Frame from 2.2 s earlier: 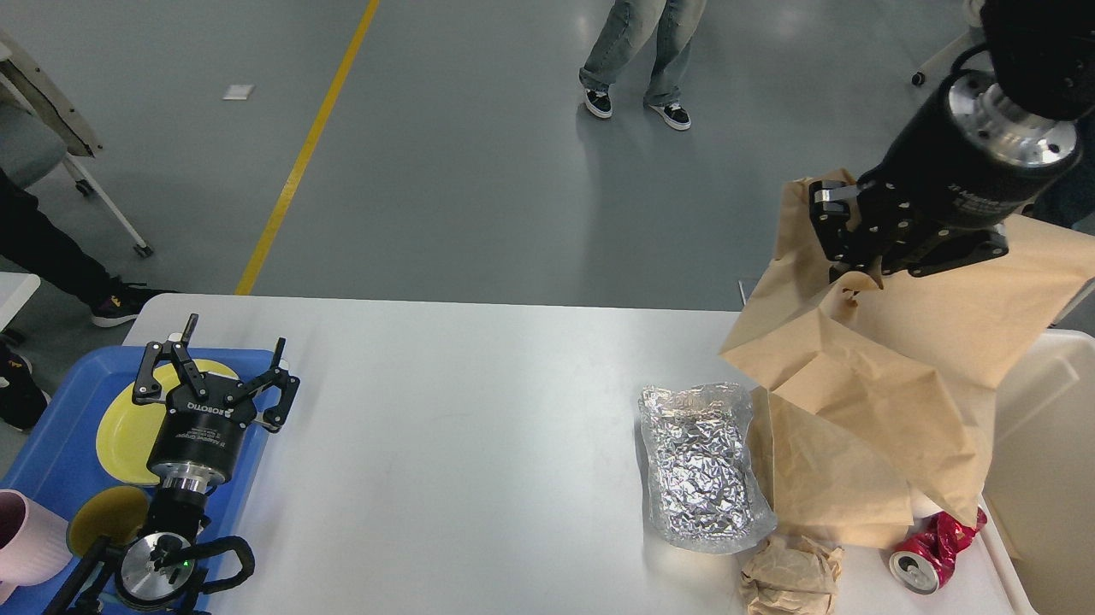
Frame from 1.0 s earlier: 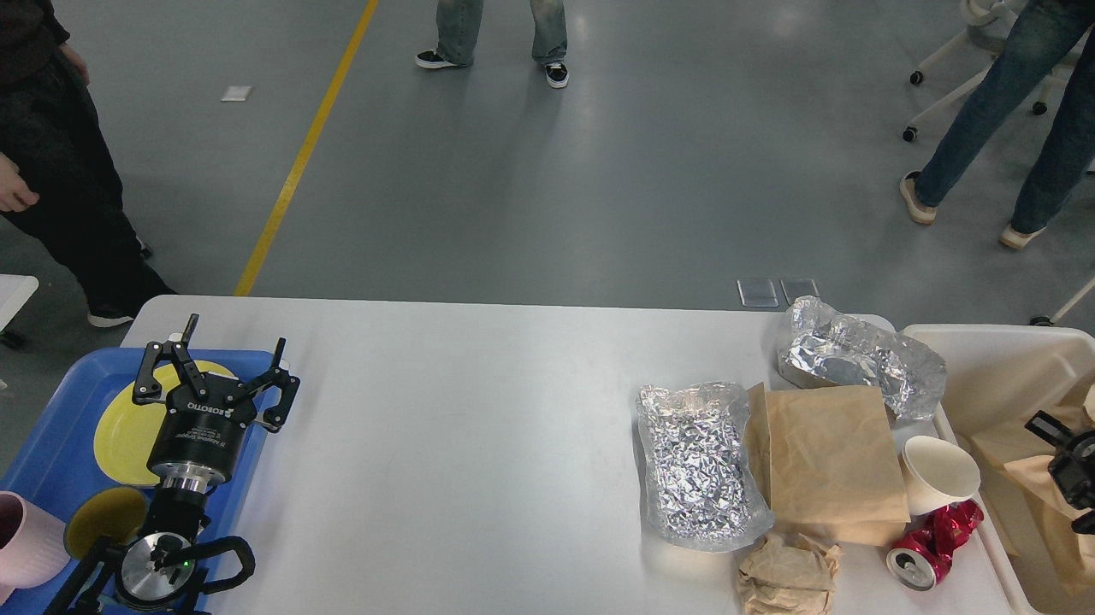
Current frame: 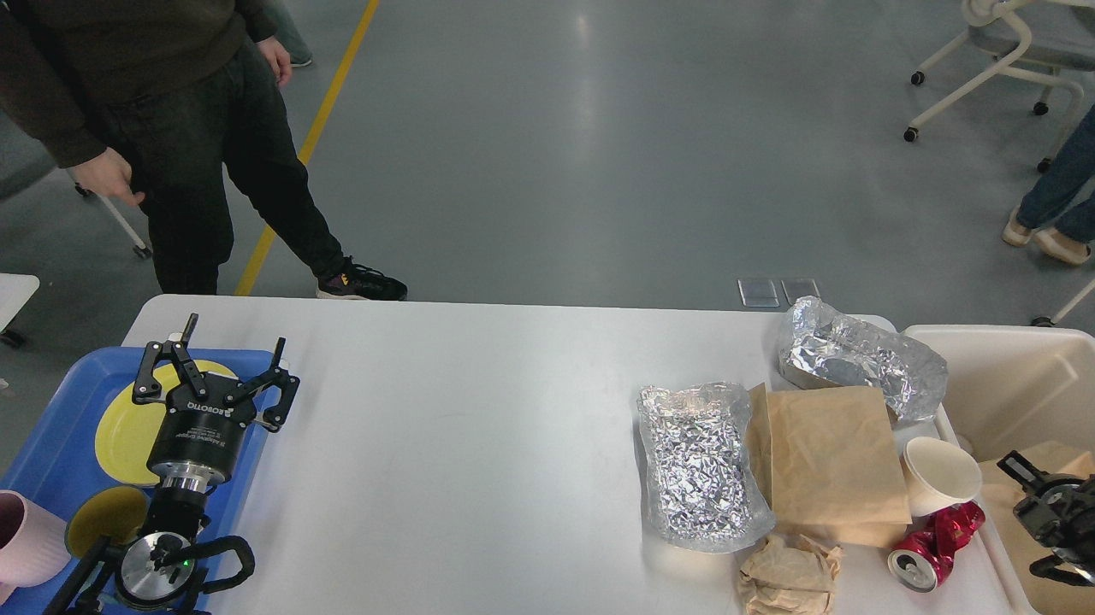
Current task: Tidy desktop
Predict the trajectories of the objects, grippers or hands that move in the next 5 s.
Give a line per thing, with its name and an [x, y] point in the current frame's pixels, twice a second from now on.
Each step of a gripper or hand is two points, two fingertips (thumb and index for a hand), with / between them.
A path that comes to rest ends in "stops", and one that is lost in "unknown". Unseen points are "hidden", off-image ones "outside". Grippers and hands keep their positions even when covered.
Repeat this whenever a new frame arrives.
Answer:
white paper cup: [939, 475] [939, 475] [939, 475] [939, 475] [939, 475] [939, 475] [939, 475] [941, 474] [943, 471] [947, 455] [965, 411]
hand on the left: [142, 196]/[130, 202] [258, 151]/[248, 158] [350, 152]/[339, 162] [452, 161]/[440, 172] [421, 117]/[414, 127] [373, 60]/[371, 72] outside outside outside outside outside
hand on the right: [274, 70]/[282, 85] [347, 51]/[361, 63] outside [486, 63]/[492, 74] [565, 91]/[571, 104] [558, 105]/[564, 117] [469, 86]/[476, 100] [389, 85]/[397, 98] [269, 125]/[276, 137] [239, 164]/[248, 176] [225, 171]/[237, 186]
robot's right gripper: [1020, 469]/[1084, 523] [1019, 404]/[1088, 452] [914, 310]/[1006, 326] [822, 362]/[934, 366] [807, 356]/[910, 372] [940, 410]/[1031, 450] [939, 476]/[1011, 530] [949, 509]/[956, 515] [967, 506]/[967, 506] [959, 483]/[959, 483] [1006, 399]/[1006, 399]

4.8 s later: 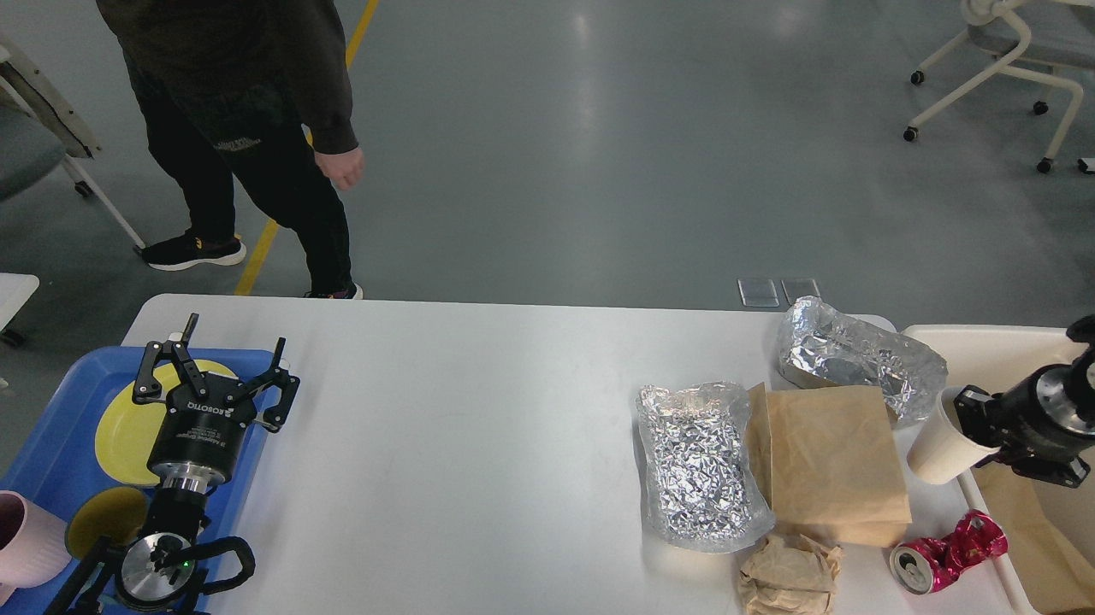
white paper cup: [951, 436] [985, 376] hidden hidden [1068, 543] hidden hidden hidden hidden hidden hidden
hand on the left: outside [57, 87]/[51, 101] [14, 112]/[8, 119] outside outside outside outside outside outside outside outside
hand on the right: [325, 174]/[337, 188] [81, 167]/[93, 183] [57, 161]/[69, 173] outside outside [35, 107]/[46, 119] [75, 82]/[87, 94] [145, 79]/[157, 92] [142, 79]/[152, 94] [117, 95]/[131, 109] [91, 121]/[105, 134]
robot's right gripper: [991, 435]/[991, 435] [998, 405]/[998, 405] outside outside [1084, 568]/outside [1067, 537]/outside [1014, 446]/[1093, 491] [879, 291]/[971, 303] [810, 356]/[919, 350] [867, 371]/[982, 375] [864, 398]/[959, 413]

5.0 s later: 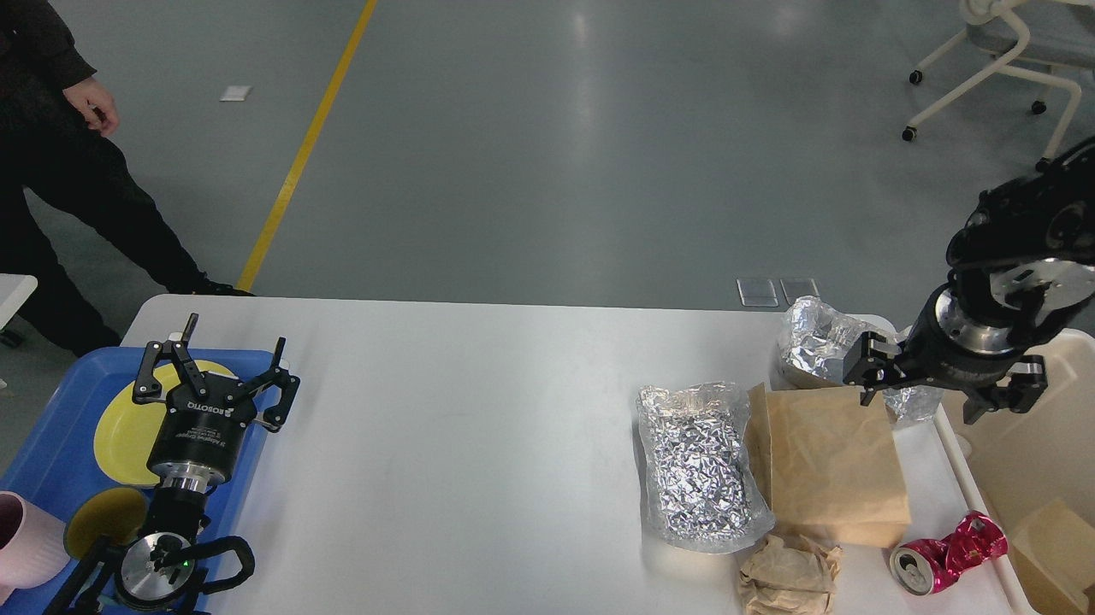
flat brown paper bag: [830, 463] [825, 464] [819, 467] [790, 473] [790, 483] [777, 470] [850, 454] [897, 384] [999, 317] [1022, 397] [1043, 480]
crinkled foil sheet: [701, 466] [699, 466] [695, 464] [662, 456] [660, 456] [637, 466] [628, 472] stops
crumpled brown paper wad: [790, 576] [790, 576] [791, 576] [792, 583] [797, 598] stops
hand on the right: [91, 121]/[104, 135] [101, 108]/[115, 122] stops
robot's right gripper: [863, 401]/[958, 416] [839, 442]/[910, 470] [810, 457]/[874, 485] [825, 484]/[825, 484] [831, 487]/[831, 487] [821, 453]/[821, 453] [837, 378]/[837, 378] [874, 309]/[874, 309] [1028, 242]/[1028, 242] outside outside

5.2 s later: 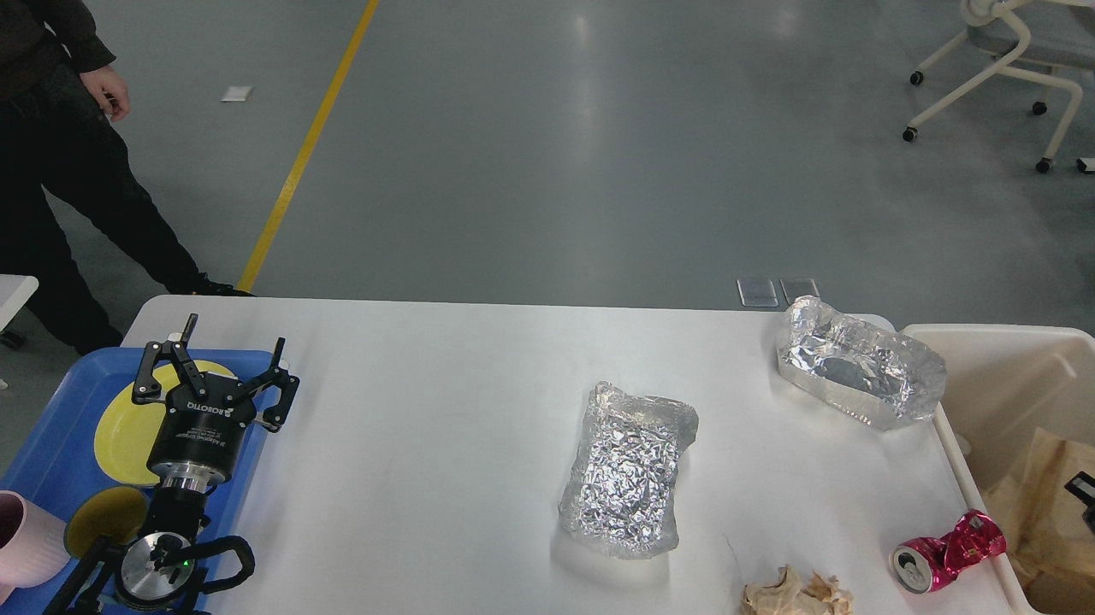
flat brown paper bag: [1051, 507] [1045, 511] [1044, 511] [1044, 502] [1039, 491] [1033, 481] stops
hand on the left: outside outside outside [99, 164]/[104, 179] [121, 149]/[120, 160] [172, 110]/[164, 122] outside outside [69, 159]/[64, 169] [92, 145]/[91, 155] [86, 147]/[84, 158]
hand on the right: [101, 106]/[113, 120] [103, 102]/[116, 115] [112, 93]/[125, 107] [146, 70]/[157, 84] outside [152, 39]/[159, 51] outside outside [175, 32]/[185, 43] outside outside
robot's right gripper: outside [1028, 498]/outside [1024, 461]/[1091, 513] [1013, 416]/[1084, 463] [909, 324]/[999, 349] [827, 343]/[940, 351] [795, 355]/[907, 363] [662, 411]/[739, 433] [641, 457]/[701, 480] [660, 495]/[663, 496] [664, 498]/[664, 498]

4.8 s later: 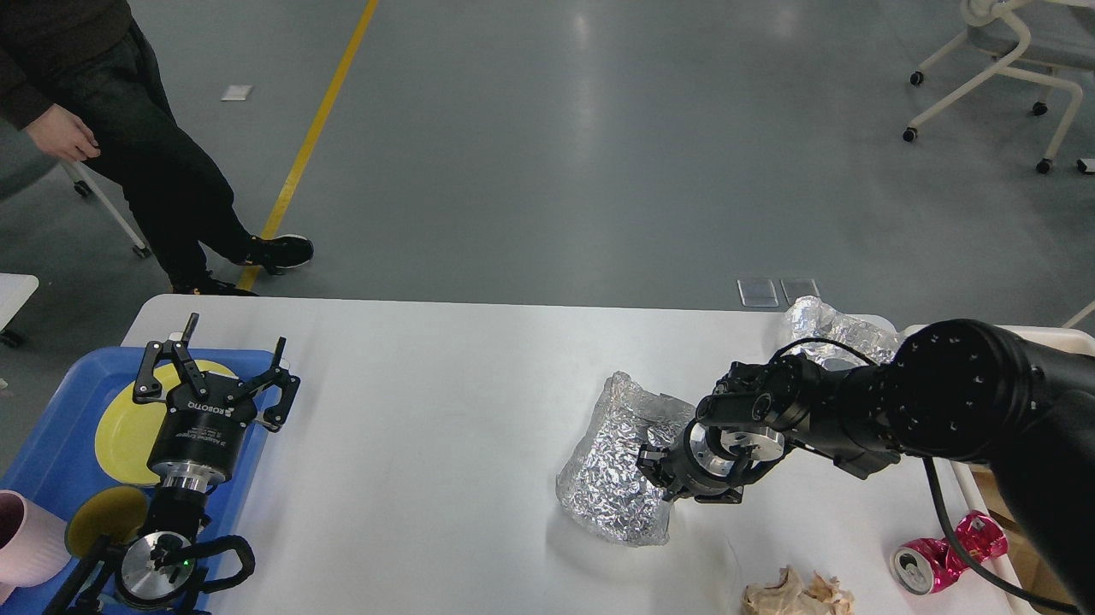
crinkled foil sheet: [628, 461] [628, 441] [749, 311] [820, 281] [1050, 315] [1067, 453] [1063, 506] [1059, 526] [1064, 602] stops
hand on the left: [96, 143]/[94, 154] [72, 152]/[69, 164] [95, 140]/[95, 150] [89, 145]/[91, 157] [91, 150]/[91, 162] [104, 147]/[102, 157] [107, 145]/[106, 156] [86, 152]/[84, 162] stops
robot's right gripper: [665, 497]/[665, 497] [671, 474]/[671, 474] [794, 360]/[794, 360] [872, 327]/[872, 327] outside outside outside [1079, 536]/outside [1090, 484]/outside [965, 342]/[1051, 366] [865, 331]/[975, 330]

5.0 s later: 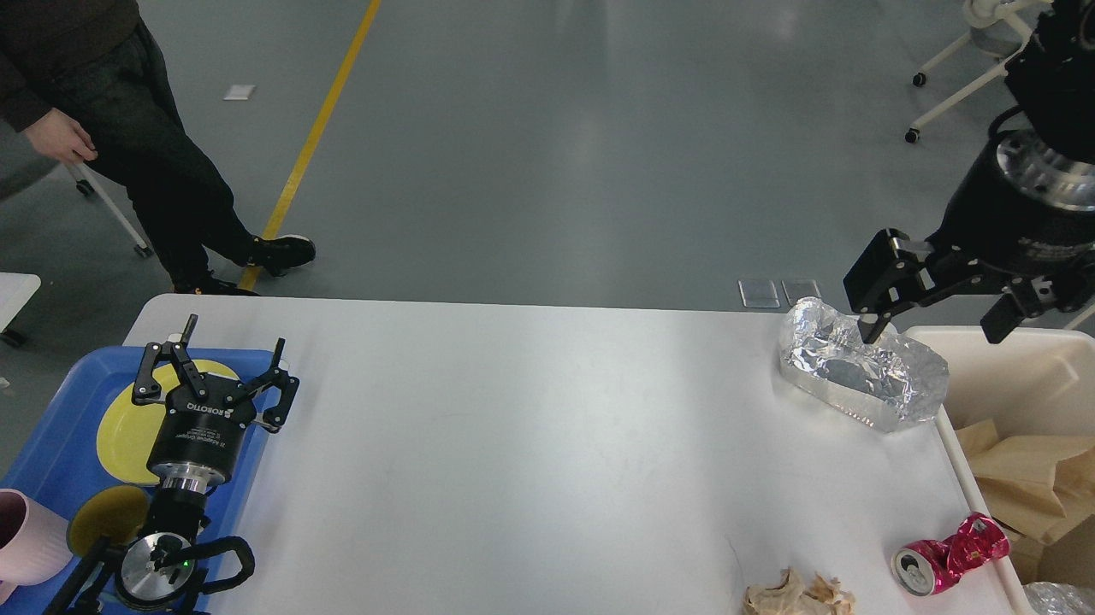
aluminium foil tray: [861, 364] [861, 364] [861, 364] [861, 364] [859, 364] [857, 370] [855, 382] [853, 395] [894, 390] [969, 382] [1056, 384]
hand on the left: [91, 147]/[91, 159] [81, 152]/[80, 164] [66, 156]/[62, 168] [55, 159]/[52, 171] [48, 155]/[43, 166] [56, 154]/[52, 164] [69, 154]/[66, 164] [82, 154]/[80, 164] stops
robot's right gripper: [864, 335]/[975, 333] [847, 354]/[948, 352] [836, 348]/[910, 350] [829, 385]/[885, 362] [804, 416]/[855, 387] [777, 415]/[828, 388] [780, 415]/[802, 405] [801, 422]/[801, 422] [805, 376]/[805, 376] [845, 310]/[845, 310] [954, 310]/[954, 310]

